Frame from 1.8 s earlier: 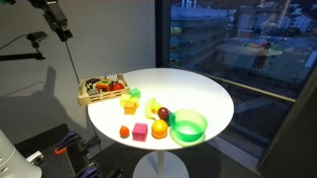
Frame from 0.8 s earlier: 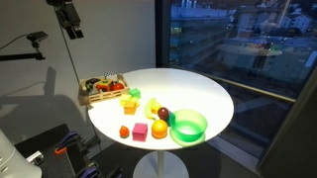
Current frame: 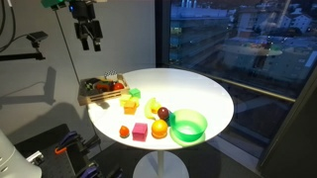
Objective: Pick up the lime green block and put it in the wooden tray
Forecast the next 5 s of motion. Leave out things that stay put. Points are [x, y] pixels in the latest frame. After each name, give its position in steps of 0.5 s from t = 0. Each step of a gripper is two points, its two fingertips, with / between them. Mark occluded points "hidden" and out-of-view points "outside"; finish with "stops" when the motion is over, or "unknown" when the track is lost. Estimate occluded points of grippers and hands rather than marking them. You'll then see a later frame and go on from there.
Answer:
gripper: [97, 52]/[87, 51] [112, 63]/[101, 60] [125, 70]/[114, 66] [126, 70]/[115, 67] [127, 76]/[115, 72] [130, 85]/[117, 82] [132, 92]/[118, 90] [132, 96]/[118, 94] [131, 96]/[117, 95] [132, 96]/[118, 96] [132, 98]/[118, 97]

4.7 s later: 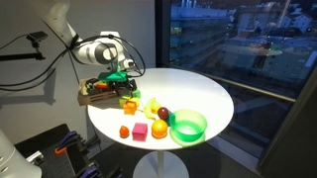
lime green block: [125, 100] [125, 100] [124, 101] [124, 99] [123, 90] [120, 83] [117, 77] [115, 75] [115, 76] [116, 80] [117, 82]
gripper: [132, 97]/[119, 96] [132, 98]/[118, 97] [130, 99]/[121, 99] [130, 97]/[123, 96] [128, 87]/[121, 87] [124, 79]/[117, 78] [120, 74]/[114, 73] [119, 73]/[113, 72] [119, 74]/[114, 73] [120, 74]/[111, 71] [118, 76]/[110, 74]

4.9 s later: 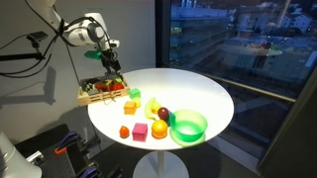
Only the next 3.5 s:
gripper: [118, 76]/[110, 73] [118, 75]/[111, 73] [121, 74]/[114, 73] [121, 73]/[114, 72] [121, 69]/[111, 68] [116, 61]/[106, 59] [111, 49]/[101, 47] [108, 40]/[97, 37]

